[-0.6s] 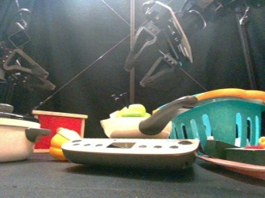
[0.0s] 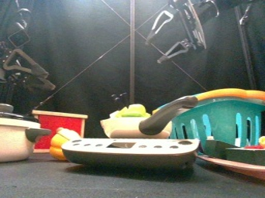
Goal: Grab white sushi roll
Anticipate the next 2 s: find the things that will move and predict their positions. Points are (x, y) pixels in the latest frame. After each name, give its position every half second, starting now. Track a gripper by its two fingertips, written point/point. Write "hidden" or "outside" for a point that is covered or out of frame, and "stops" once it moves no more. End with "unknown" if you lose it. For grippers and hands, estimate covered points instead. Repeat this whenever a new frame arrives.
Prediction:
right gripper: (147, 43)/(159, 62) (176, 77)/(192, 89) (194, 106)/(210, 112) (196, 118)/(212, 124) (199, 131)/(213, 136)

